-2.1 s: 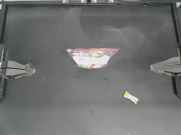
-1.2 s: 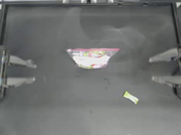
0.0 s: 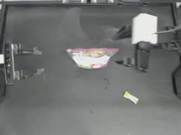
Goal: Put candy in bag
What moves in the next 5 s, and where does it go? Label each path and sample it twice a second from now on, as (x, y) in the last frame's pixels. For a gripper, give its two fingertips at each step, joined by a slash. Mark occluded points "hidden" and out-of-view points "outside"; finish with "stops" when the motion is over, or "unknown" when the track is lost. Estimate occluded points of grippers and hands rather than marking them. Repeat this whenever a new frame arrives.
left gripper: (42, 53)/(44, 70) (42, 53)/(44, 69) (43, 52)/(45, 68) (44, 51)/(47, 67) (45, 51)/(48, 66) (46, 51)/(48, 67) stops
right gripper: (110, 39)/(110, 61) (92, 39)/(92, 59) (76, 40)/(77, 58) (70, 42)/(71, 59) (68, 44)/(70, 58) (68, 45)/(70, 56) (68, 46)/(70, 55) (68, 47)/(70, 53) (69, 47)/(69, 53) stops

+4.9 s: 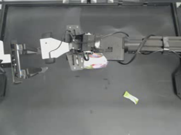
left gripper: (45, 52)/(48, 68) (45, 52)/(48, 68) (45, 52)/(48, 68) (45, 52)/(48, 68) (45, 52)/(48, 68) (45, 52)/(48, 68) (48, 52)/(51, 68) (55, 51)/(58, 67) (63, 49)/(66, 64) (65, 48)/(68, 61) (67, 49)/(69, 58)
right gripper: (69, 48)/(69, 52) (69, 49)/(69, 52) (69, 49)/(69, 52) (69, 49)/(69, 52) (69, 50)/(69, 51) (69, 49)/(70, 51) (71, 49)/(71, 51) (72, 49)/(73, 51) (73, 50)/(74, 51) stops

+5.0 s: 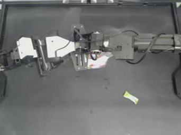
left gripper: (67, 49)/(69, 58) (68, 49)/(69, 56) (69, 50)/(70, 55) (70, 50)/(70, 53) (70, 51)/(70, 52) (70, 51)/(70, 52) (70, 51)/(70, 52) (70, 51)/(70, 52) (71, 53)/(71, 54) stops
right gripper: (74, 50)/(74, 52) (74, 50)/(74, 52) (74, 50)/(74, 52) (74, 50)/(74, 52) (74, 50)/(74, 52) (74, 50)/(75, 52) (75, 50)/(75, 52) (75, 51)/(76, 53) (77, 53)/(77, 54) (79, 53)/(80, 55) (82, 53)/(83, 55)

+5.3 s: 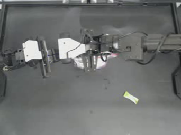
clear zip bag with pink seal: (92, 60) (92, 60) (92, 60) (92, 60) (92, 59) (92, 59) (93, 59) (93, 59) (95, 59) (97, 59) (99, 59)
left gripper: (71, 54)/(71, 55) (71, 54)/(71, 55) (71, 54)/(71, 55) (71, 54)/(71, 55) (71, 54)/(71, 55) (71, 54)/(71, 55) (71, 53)/(71, 54) (71, 53)/(72, 54) (72, 53)/(73, 54) (73, 53)/(74, 54) (75, 52)/(75, 53)
right gripper: (85, 53)/(85, 54) (88, 52)/(88, 54) (93, 51)/(93, 53) (98, 51)/(98, 53) (103, 51)/(103, 52) (109, 50)/(109, 52) (113, 50)/(113, 52) (117, 50)/(117, 51) (120, 50)/(120, 51) (121, 49)/(121, 51) (123, 49)/(123, 51)

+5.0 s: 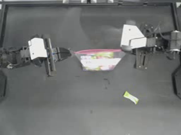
clear zip bag with pink seal: (99, 59) (97, 65) (96, 70) (94, 76) (94, 76) (94, 77) (95, 77) stops
left gripper: (75, 52)/(75, 53) (73, 60)/(73, 61) (71, 67)/(71, 68) (70, 72)/(70, 73) (71, 73)/(71, 74) (74, 75)/(74, 76) (79, 76)/(79, 77) (81, 77)/(81, 78) (82, 77)/(82, 78) stops
right gripper: (123, 49)/(123, 51) (122, 55)/(122, 57) (121, 60)/(121, 62) (119, 68)/(118, 70) (116, 73)/(116, 74) (114, 75)/(114, 76) (113, 76)/(113, 78) (111, 78)/(111, 79) (112, 78)/(112, 79) (113, 77)/(112, 80) (113, 74)/(111, 83)

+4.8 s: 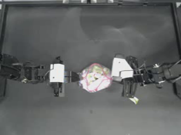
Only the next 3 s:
right gripper: (113, 77)/(113, 80) (113, 70)/(110, 87) (120, 65)/(116, 82) (125, 72)/(120, 88) (130, 79)/(124, 93) (132, 85)/(125, 98) (132, 90)/(125, 101)

